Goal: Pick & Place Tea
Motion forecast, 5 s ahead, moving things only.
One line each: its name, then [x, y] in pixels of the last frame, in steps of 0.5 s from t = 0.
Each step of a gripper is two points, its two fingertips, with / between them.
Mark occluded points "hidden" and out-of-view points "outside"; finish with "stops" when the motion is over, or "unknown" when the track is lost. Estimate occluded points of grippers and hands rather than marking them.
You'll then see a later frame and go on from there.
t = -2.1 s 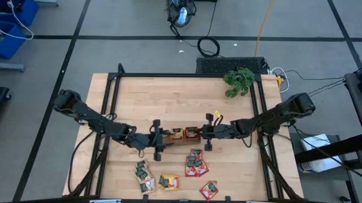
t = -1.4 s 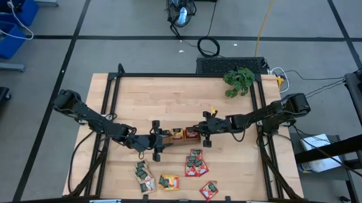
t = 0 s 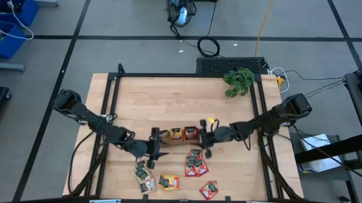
yellow tea packet: [170, 182] [170, 182] [170, 182] [170, 182] [169, 182] [169, 180] [168, 179] [166, 178] [166, 176] [165, 174] [165, 172]
yellow tea packet: [168, 182] [168, 182] [168, 182] [168, 182] [168, 181] [167, 180] [166, 179] [165, 179] [164, 178] [164, 176] [164, 175]
robot's left gripper: [171, 145]/[169, 154] [163, 170]/[160, 178] [159, 185]/[155, 193] [161, 183]/[158, 191] [164, 180]/[162, 188] [163, 178]/[161, 185] [163, 174]/[161, 182] [164, 173]/[162, 180] [163, 174]/[160, 179] [165, 172]/[162, 177] [165, 173]/[165, 174]
robot's right gripper: [189, 144]/[188, 138] [190, 169]/[189, 166] [177, 179]/[176, 179] [178, 184]/[178, 184] [176, 186]/[176, 186] [175, 182]/[175, 182] [175, 181]/[175, 181] [174, 180]/[174, 180] [173, 178]/[173, 178] stops

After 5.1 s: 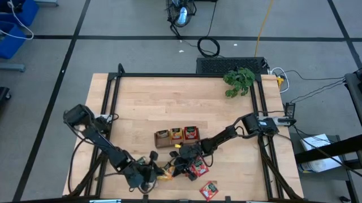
yellow tea packet: [163, 174] [162, 173] [161, 171] [161, 171] [161, 171] [160, 172] [159, 172] [156, 173] [156, 173] [156, 173] hidden
robot's left gripper: [165, 172]/[165, 174] [165, 160]/[167, 164] [162, 158]/[163, 162] [164, 158]/[166, 162] [164, 160]/[165, 164] [166, 164]/[166, 165] [165, 169]/[165, 169] [161, 170]/[161, 170] [160, 171]/[160, 172] [166, 168]/[166, 168] [166, 164]/[166, 164]
robot's right gripper: [172, 176]/[172, 176] [171, 173]/[171, 173] [171, 173]/[171, 173] [171, 173]/[171, 173] [171, 172]/[171, 172] [170, 172]/[170, 172] [172, 177]/[171, 176] [170, 176]/[168, 172] [166, 171]/[163, 164] [165, 167]/[164, 160] [165, 166]/[165, 163]

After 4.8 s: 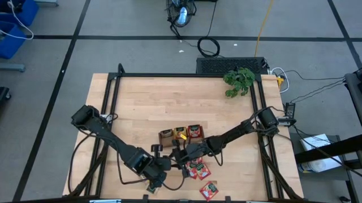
yellow tea packet: hidden hidden hidden hidden [171, 145] [177, 140] [182, 136] [186, 134] [187, 133] [184, 133] [181, 133]
robot's left gripper: [167, 165]/[167, 165] [167, 164]/[167, 164] [163, 153]/[163, 161] [161, 142]/[164, 151] [179, 142]/[176, 151] [187, 132]/[186, 140] [194, 131]/[193, 140] [193, 135]/[192, 136] [192, 133]/[192, 133] [191, 133]/[191, 133] [179, 127]/[179, 127]
robot's right gripper: [165, 166]/[164, 161] [165, 165]/[165, 165] [167, 163]/[167, 163] [185, 147]/[185, 147] [197, 140]/[197, 140] [197, 135]/[197, 135] [196, 135]/[196, 135] [196, 135]/[196, 135] [197, 137]/[196, 135] [196, 137]/[197, 125] [197, 138]/[197, 126]

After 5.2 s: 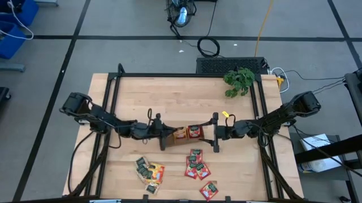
robot's left gripper: [177, 130]/[177, 130] [177, 133]/[177, 133] [178, 133]/[178, 133] [178, 134]/[178, 134] [177, 136]/[178, 136] [178, 133]/[179, 139] [169, 137]/[169, 144] [149, 168]/[149, 168] [144, 185]/[144, 185] [144, 193]/[144, 194] [144, 193]/[144, 194]
robot's right gripper: [197, 138]/[197, 126] [197, 138]/[197, 126] [197, 138]/[197, 126] [197, 138]/[197, 126] [197, 138]/[197, 126] [197, 138]/[197, 126] [197, 141]/[197, 128] [197, 144]/[196, 135] [171, 172]/[171, 171] [166, 177]/[165, 177] [165, 183]/[165, 183]

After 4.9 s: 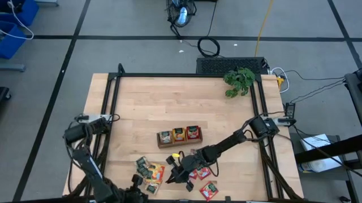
robot's left gripper: [145, 195]/[144, 196] [146, 197]/[145, 198] [146, 194]/[146, 195] [148, 189]/[144, 194] [152, 189]/[148, 194] [150, 186]/[150, 187] [147, 187]/[146, 187] [137, 201]/[137, 201] outside outside outside
robot's right gripper: [166, 184]/[166, 184] [156, 183]/[156, 183] [156, 175]/[156, 175] [157, 175]/[157, 175] [157, 175]/[157, 175] [157, 176]/[157, 176] [156, 178]/[156, 178] [163, 177]/[163, 177] [186, 189]/[179, 186] [190, 195]/[180, 191] [184, 194]/[174, 190]

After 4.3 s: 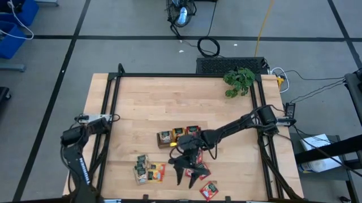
beige tea packet: hidden hidden hidden [165, 201] [167, 193] [167, 192] [162, 167] [180, 118] [191, 124] [202, 130] [207, 134]
robot's left gripper: outside outside outside outside [166, 195]/[166, 195] [166, 195]/[165, 195] outside [141, 184]/[141, 184] [146, 136]/[147, 137] [177, 124]/[177, 124] [186, 127]/[185, 129]
robot's right gripper: [189, 190]/[179, 186] [185, 193]/[176, 189] [191, 200]/[181, 197] [174, 191]/[166, 185] [172, 198]/[165, 193] [170, 198]/[170, 198] [163, 169]/[163, 169] [181, 120]/[181, 120] [212, 123]/[212, 123] [206, 130]/[206, 130] [208, 136]/[208, 136]

